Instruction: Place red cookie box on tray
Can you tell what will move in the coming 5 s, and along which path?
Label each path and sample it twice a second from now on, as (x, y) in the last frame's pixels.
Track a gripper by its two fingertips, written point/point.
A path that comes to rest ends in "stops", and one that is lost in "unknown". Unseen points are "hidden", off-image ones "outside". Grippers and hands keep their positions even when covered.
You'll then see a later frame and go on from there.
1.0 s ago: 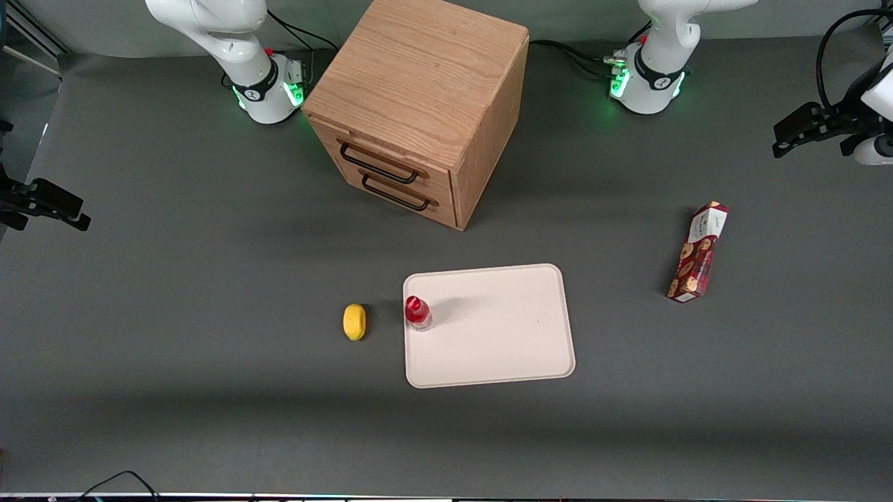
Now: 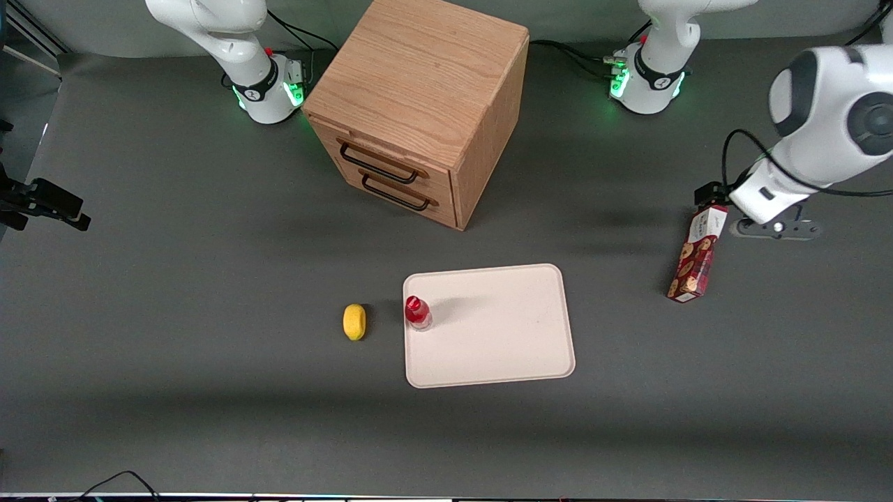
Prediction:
red cookie box: (698, 252) (698, 252) (698, 252) (697, 252) (670, 266) (625, 289) (580, 313) (555, 319) (541, 319) stops
gripper: (703, 205)/(749, 207) (685, 232)/(727, 237) (690, 241)/(727, 247) (695, 245)/(704, 246) (706, 251)/(709, 252) (664, 267)/(666, 268) (578, 306)/(580, 306) (548, 318)/(550, 317) (536, 315)/(547, 314) (543, 320)/(585, 315) (669, 266)/(723, 260)

